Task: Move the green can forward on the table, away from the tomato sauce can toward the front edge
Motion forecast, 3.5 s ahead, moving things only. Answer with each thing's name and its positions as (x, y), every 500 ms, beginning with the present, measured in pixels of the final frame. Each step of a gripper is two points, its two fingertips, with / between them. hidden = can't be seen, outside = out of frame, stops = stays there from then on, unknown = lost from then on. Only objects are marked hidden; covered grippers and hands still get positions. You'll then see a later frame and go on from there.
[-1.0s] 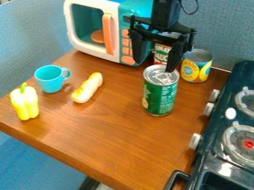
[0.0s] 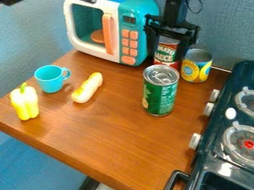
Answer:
green can: (160, 90) (160, 90) (160, 90) (155, 102) (145, 124) stops
black robot gripper: (152, 56)/(177, 62) (148, 55)/(174, 62) (149, 66)/(175, 73) (146, 81)/(174, 88) (141, 96)/(170, 107) (147, 102)/(178, 115) (131, 81)/(161, 91) (78, 66)/(107, 76)

